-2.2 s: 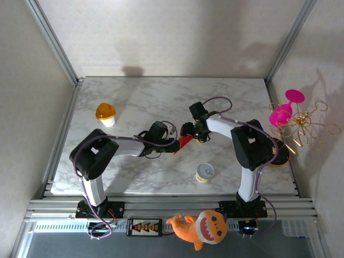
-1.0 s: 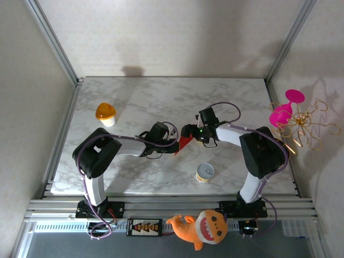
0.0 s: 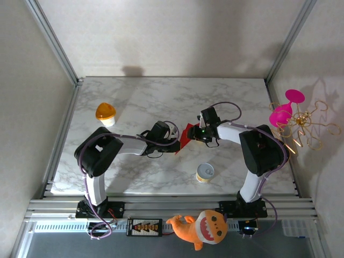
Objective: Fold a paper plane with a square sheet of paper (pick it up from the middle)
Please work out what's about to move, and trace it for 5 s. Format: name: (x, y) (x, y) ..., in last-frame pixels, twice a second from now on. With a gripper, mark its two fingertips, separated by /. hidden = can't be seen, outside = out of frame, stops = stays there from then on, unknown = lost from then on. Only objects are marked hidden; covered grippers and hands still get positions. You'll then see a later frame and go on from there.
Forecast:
robot's right gripper: (190, 137)/(197, 138) (187, 135)/(197, 138) (188, 136)/(197, 139) (189, 136)/(198, 139) (188, 136)/(198, 139) (188, 136)/(197, 139) (187, 136)/(197, 139) (193, 129)/(204, 133) (189, 132)/(193, 133) (183, 137)/(186, 138) (185, 137)/(187, 138)

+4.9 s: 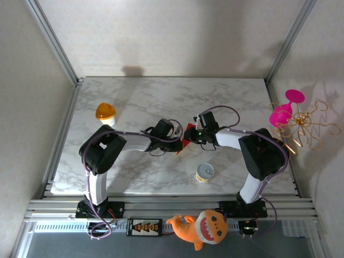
robot's left gripper: (182, 148)/(182, 148) (182, 148)/(183, 148) (182, 148)/(183, 148) (182, 148)/(183, 148) (178, 150)/(181, 150) (180, 144)/(181, 144) (184, 146)/(184, 146) (183, 148)/(184, 148) (183, 149)/(183, 149) (182, 150)/(182, 150) (176, 156)/(176, 156)

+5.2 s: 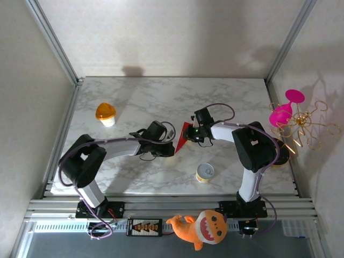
robot's left gripper: (173, 153)/(173, 153) (177, 145)/(177, 145) (176, 148)/(176, 148) (175, 148)/(175, 148) (175, 148)/(175, 148) (176, 146)/(176, 146) (174, 146)/(174, 146) (174, 146)/(174, 146) (179, 141)/(179, 141) (178, 144)/(178, 144) (178, 144)/(178, 144)
robot's right gripper: (184, 137)/(186, 138) (180, 138)/(182, 139) (180, 138)/(182, 139) (179, 139)/(180, 139) (178, 143)/(179, 143) (178, 143)/(178, 143) (179, 139)/(180, 140) (182, 136)/(182, 137) (182, 136)/(182, 137) (182, 136)/(183, 136) (185, 132)/(185, 132)

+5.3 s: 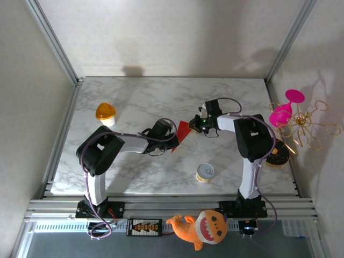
robot's left gripper: (178, 144)/(178, 144) (178, 144)/(178, 144) (178, 144)/(178, 144) (179, 143)/(180, 142) (182, 141)/(183, 141) (180, 144)/(180, 144) (177, 149)/(177, 149) (166, 147)/(170, 146) (136, 132)/(151, 127) (132, 134)/(149, 128) (133, 135)/(150, 129)
robot's right gripper: (190, 127)/(190, 127) (198, 121)/(199, 121) (188, 122)/(189, 123) (185, 133)/(186, 133) (185, 132)/(185, 133) (184, 132)/(185, 133) (184, 132)/(185, 133) (184, 129)/(187, 130) (181, 126)/(190, 128) (179, 129)/(188, 131) (184, 131)/(189, 132)

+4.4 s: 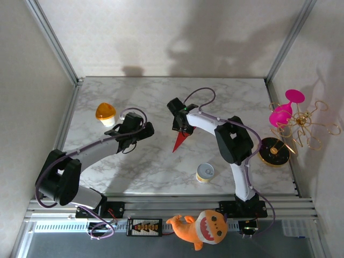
red folded paper plane: (183, 133) (182, 133) (181, 132) (180, 131) (161, 132) (153, 134) (153, 136) (153, 136) (154, 137) (156, 135) (157, 134)
robot's left gripper: (132, 134)/(149, 128) (133, 135)/(150, 128) (134, 135)/(151, 129) (131, 135)/(147, 128) (126, 139)/(137, 129) (140, 139)/(144, 133) (145, 139)/(147, 136) (148, 135)/(148, 134) (149, 134)/(149, 134) (149, 134)/(149, 134) (146, 136)/(146, 136)
robot's right gripper: (179, 128)/(187, 130) (184, 130)/(190, 132) (186, 131)/(189, 132) (183, 126)/(183, 126) (160, 123)/(160, 123) (158, 131)/(158, 131) (158, 131)/(158, 131) (157, 132)/(158, 132) (158, 135)/(162, 136) (160, 135)/(160, 135) (169, 135)/(169, 135)

